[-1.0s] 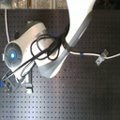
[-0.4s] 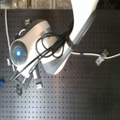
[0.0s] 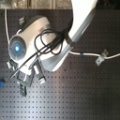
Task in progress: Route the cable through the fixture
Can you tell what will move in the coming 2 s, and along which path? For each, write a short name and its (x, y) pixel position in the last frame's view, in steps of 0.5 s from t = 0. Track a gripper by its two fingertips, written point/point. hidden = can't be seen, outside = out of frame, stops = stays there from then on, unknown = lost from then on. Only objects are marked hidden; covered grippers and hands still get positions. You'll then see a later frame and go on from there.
robot's right gripper: (37, 53)/(38, 52) (35, 51)/(35, 50) (35, 53)/(35, 52) (35, 54)/(35, 53) (34, 55)/(33, 54)

